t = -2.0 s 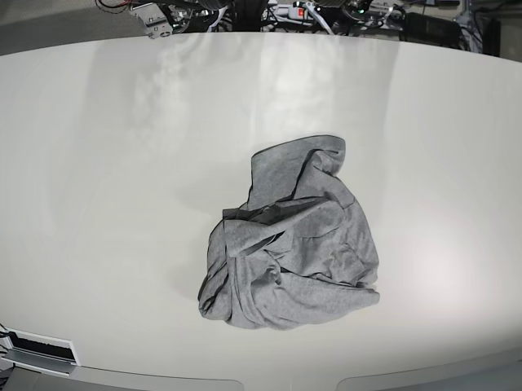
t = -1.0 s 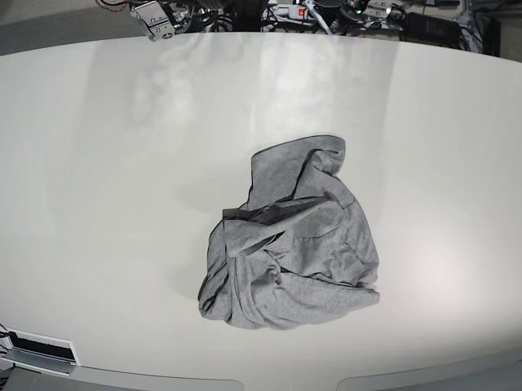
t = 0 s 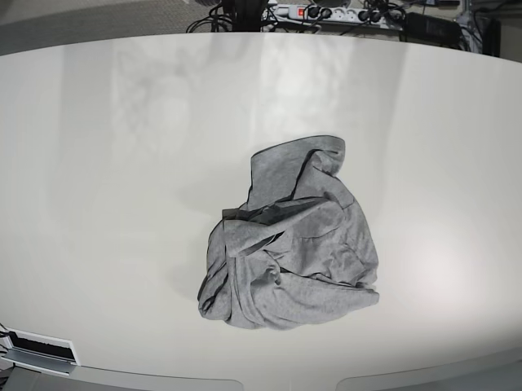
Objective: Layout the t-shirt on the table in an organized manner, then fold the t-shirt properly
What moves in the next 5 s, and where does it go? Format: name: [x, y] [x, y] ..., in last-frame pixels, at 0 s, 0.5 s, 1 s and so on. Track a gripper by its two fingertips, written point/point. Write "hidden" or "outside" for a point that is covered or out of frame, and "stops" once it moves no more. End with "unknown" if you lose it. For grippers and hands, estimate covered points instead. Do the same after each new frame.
gray t-shirt: [293, 245] [293, 245] [293, 245] [293, 245] [293, 245] [293, 245] [292, 246] [278, 247] [230, 243] [232, 242] [228, 242]
robot's left gripper: outside outside [424, 65]/[423, 64] [429, 167]/[429, 167] [444, 190]/[444, 190] [425, 183]/[424, 183] [423, 187]/[422, 187] [420, 178]/[419, 178] [409, 176]/[409, 176] stops
robot's right gripper: outside outside outside [176, 130]/[175, 131] [226, 203]/[209, 222] [265, 236]/[243, 263] [244, 269]/[243, 270] [129, 343]/[127, 344] [60, 292]/[58, 293] [107, 291]/[105, 292] [79, 288]/[39, 299]

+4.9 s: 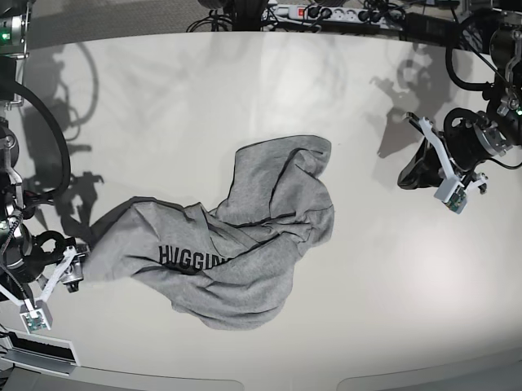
gray t-shirt: [229, 242] [221, 241] [219, 240] [220, 239] [252, 215] [281, 195] [282, 191] [163, 267] [200, 233] [243, 181] [285, 171]
robot's left gripper: [407, 175]/[407, 174] [407, 175]/[406, 175] [409, 173]/[408, 173] [407, 174]/[407, 173] [408, 173]/[408, 173] [404, 166]/[403, 166] [402, 170]/[392, 161] [402, 161]/[388, 147] stops
robot's right gripper: [76, 288]/[38, 297] [192, 239]/[158, 264] [223, 219]/[191, 243] [203, 225]/[201, 227] [255, 206]/[253, 209] [308, 199]/[306, 204] [228, 286]/[225, 289] [105, 360]/[101, 361] [195, 241]/[194, 245] [320, 127]/[320, 131] [349, 243]/[347, 247]

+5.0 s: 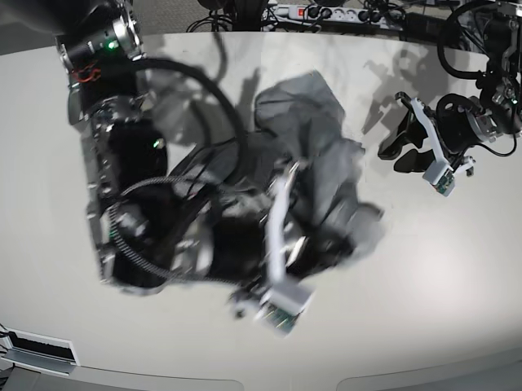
gray t-shirt: [285, 171] [144, 249] [132, 232] [122, 214] [131, 213] [181, 200] [259, 169] [287, 155] [284, 155] [282, 152] [282, 147]
robot's right gripper: [349, 243]/[347, 247] [59, 311]/[56, 312] [92, 245]/[65, 257] [151, 249]/[150, 250] [146, 239]/[145, 239] [251, 191]/[250, 191] [343, 167]/[343, 168] [281, 182]/[267, 199] [296, 166]/[274, 192] [289, 173]/[287, 176] [271, 120]/[270, 124]

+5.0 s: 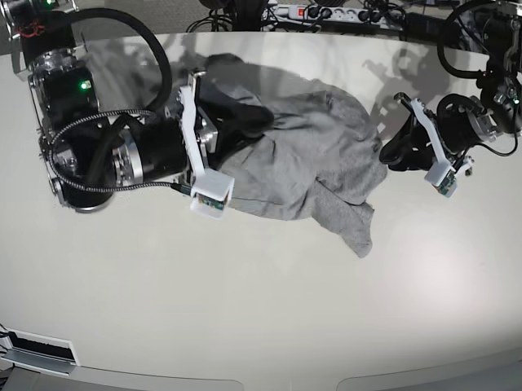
gray t-shirt: [282, 147] [277, 144] [272, 141] [268, 138] [266, 138] [262, 132] [259, 127] [259, 128] [242, 163] [213, 187] [212, 188]
robot's left gripper: [396, 157]/[388, 149] [398, 179]/[390, 172] [338, 148]/[338, 148] [355, 155]/[354, 154] [355, 157]/[355, 156] [356, 162]/[356, 162] [357, 162]/[356, 162] [356, 162]/[356, 162] [364, 164]/[363, 164] [436, 181]/[436, 181] [397, 189]/[397, 189]
robot's right gripper: [271, 120]/[270, 124] [235, 68]/[224, 106] [223, 116]/[223, 117] [230, 124]/[230, 125] [257, 135]/[257, 136] [265, 104]/[265, 105] [241, 193]/[215, 215] [223, 188]/[221, 190] [158, 279]/[155, 280] [106, 287]/[103, 288] [156, 275]/[129, 291]

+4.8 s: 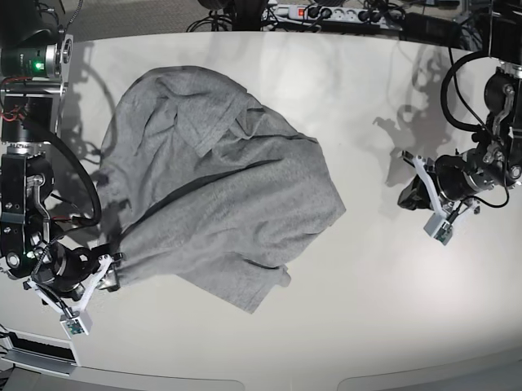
gray t-shirt: [212, 187] [211, 188] [210, 189] [225, 182] [249, 169] [241, 174] [233, 178] [233, 177] [232, 176] [236, 180] [259, 193]
robot's left gripper: [408, 195]/[408, 195] [395, 185]/[395, 184] [401, 187]/[401, 187] [401, 187]/[401, 187] [401, 188]/[401, 187] [401, 188]/[401, 187] [375, 180]/[375, 180] [314, 215]/[307, 203] [286, 241]/[275, 221] [294, 252]/[293, 249] [380, 287]/[379, 284]
robot's right gripper: [118, 285]/[87, 293] [226, 215]/[207, 233] [315, 164]/[294, 194] [306, 148]/[290, 175] [340, 157]/[338, 164] [225, 233]/[219, 239] [244, 200]/[220, 227] [244, 142]/[222, 168] [245, 118]/[223, 143] [246, 122]/[224, 147] [227, 143]/[202, 168]

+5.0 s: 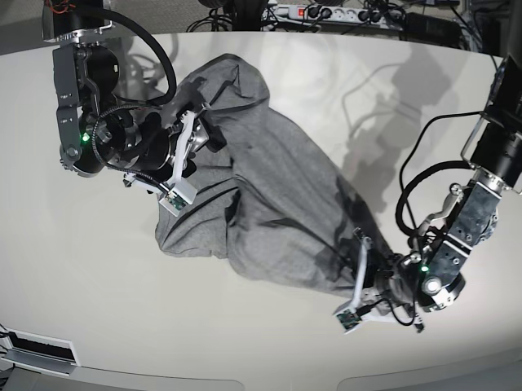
gray t-shirt: [258, 194] [275, 183] [291, 174] [300, 170] [302, 173] [280, 176] [259, 176] [258, 173] [251, 168] [238, 155] [257, 173]
robot's left gripper: [374, 288]/[373, 286] [451, 250]/[450, 249] [477, 185]/[476, 184] [489, 152]/[487, 151] [483, 180]/[470, 167] [490, 184]/[469, 164] [492, 211]/[470, 192] [415, 220]/[397, 197] [352, 167]/[342, 156] [317, 121]/[314, 114] [372, 202]/[366, 198]
robot's right gripper: [226, 140]/[201, 166] [224, 171]/[195, 192] [236, 179]/[235, 180] [236, 155]/[235, 156] [235, 147]/[234, 148] [156, 152]/[155, 153] [146, 142]/[145, 143] [227, 176]/[227, 177] stops

